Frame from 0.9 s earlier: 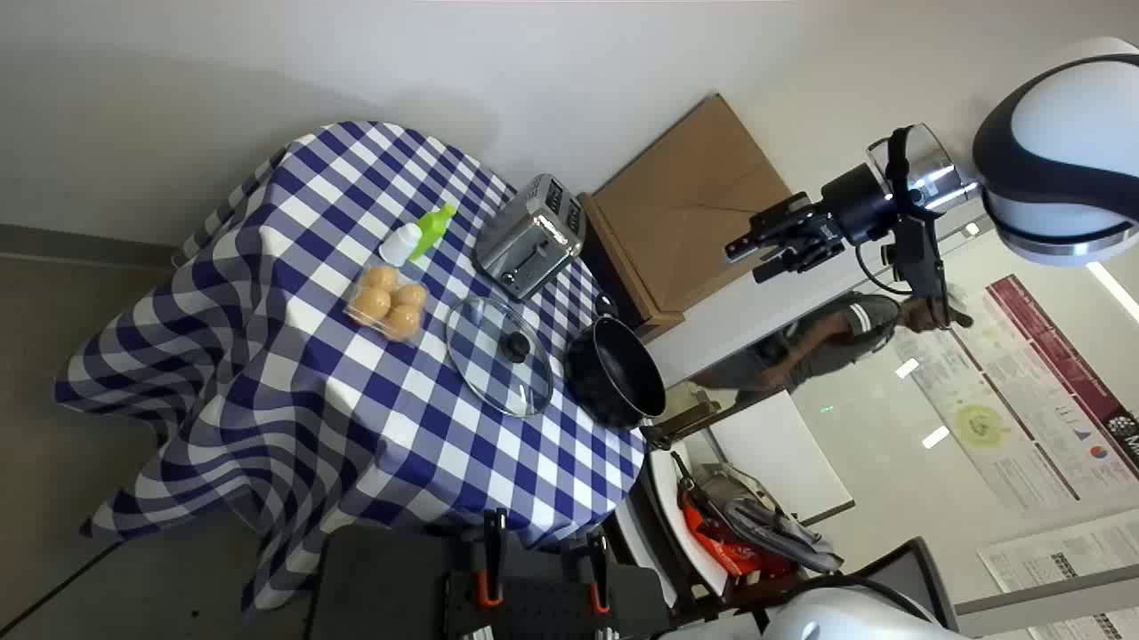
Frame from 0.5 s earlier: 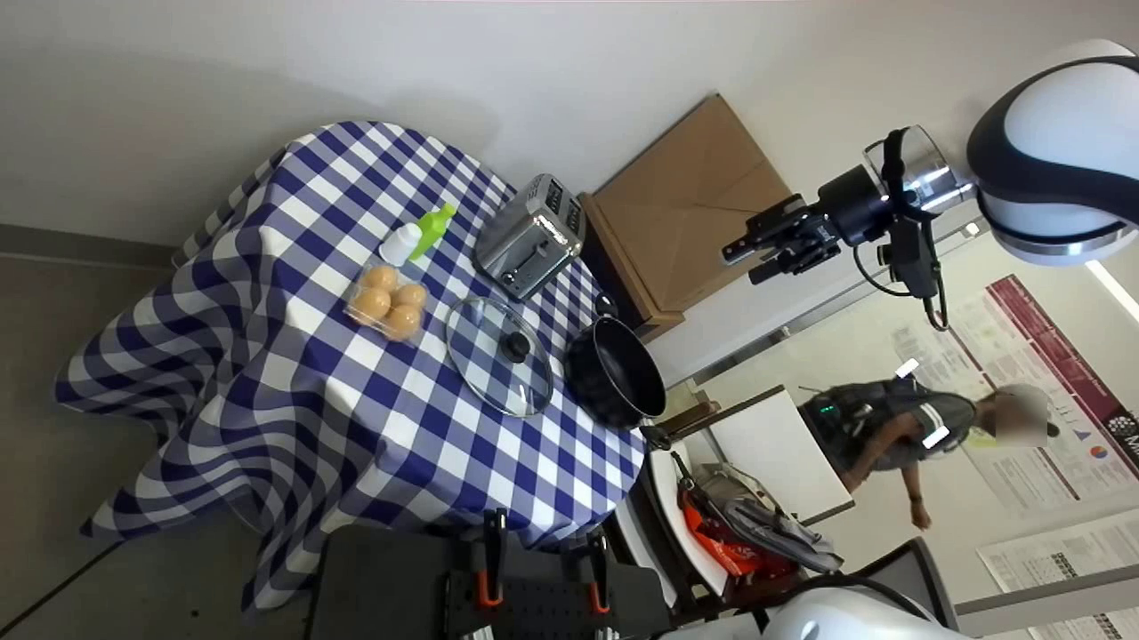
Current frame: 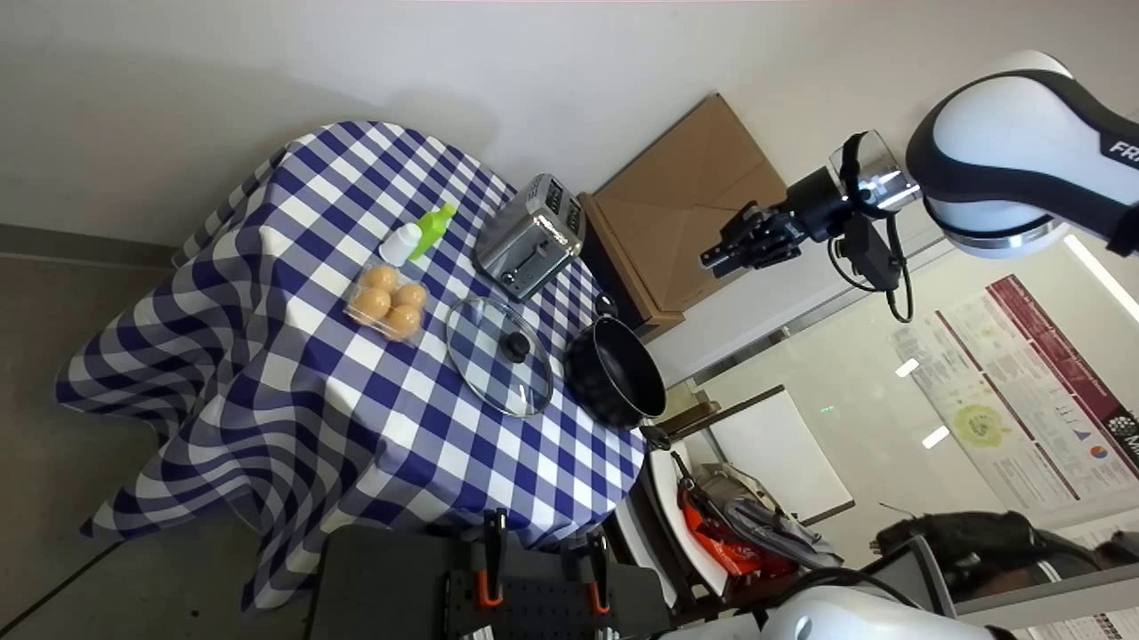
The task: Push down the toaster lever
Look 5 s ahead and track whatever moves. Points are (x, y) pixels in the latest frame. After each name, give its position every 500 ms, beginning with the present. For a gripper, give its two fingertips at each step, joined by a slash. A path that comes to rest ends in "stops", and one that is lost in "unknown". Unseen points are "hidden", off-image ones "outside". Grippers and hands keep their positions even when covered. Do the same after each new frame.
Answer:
toaster lever: (541, 249) (541, 249) (541, 249) (541, 249) (541, 249) (541, 249) (541, 249) (535, 254) (519, 269) stops
gripper: (717, 273)/(702, 264) (667, 256)/(666, 256) (624, 234)/(623, 234) (600, 232)/(599, 232) (579, 242)/(578, 242) (567, 245)/(567, 245) (553, 243)/(553, 243) (541, 250)/(540, 250) (521, 268)/(521, 267) (520, 268)/(520, 268) (528, 274)/(528, 274)

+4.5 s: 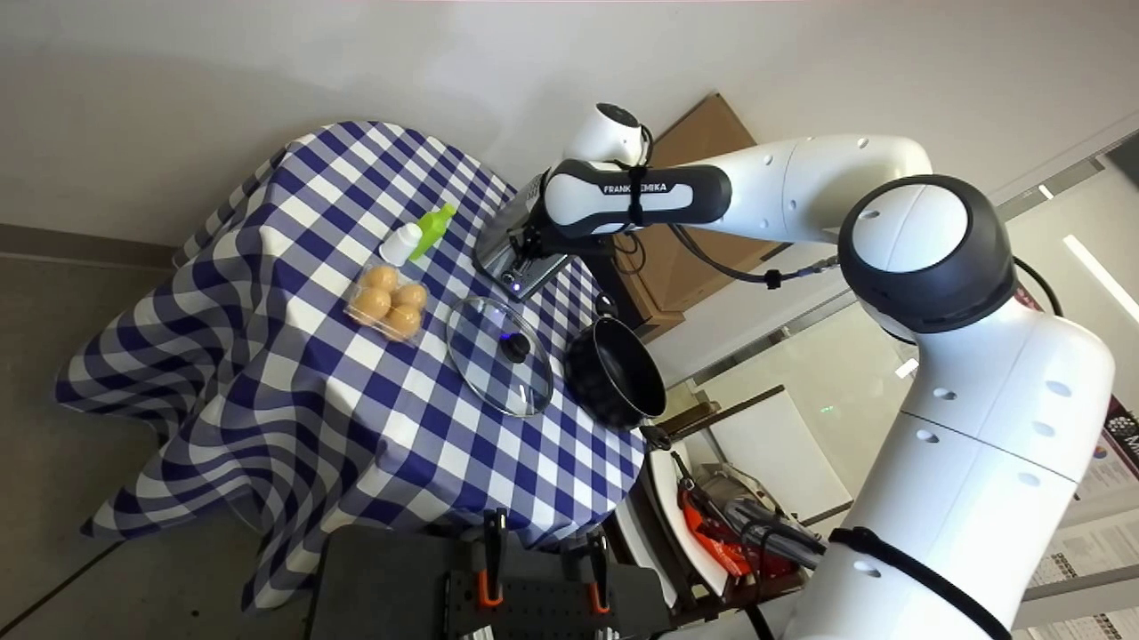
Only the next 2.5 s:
gripper: (520, 268)/(520, 268) (527, 273)/(527, 273) (558, 296)/(558, 296) (619, 335)/(613, 331) (691, 366)/(671, 352) (721, 377)/(697, 356)

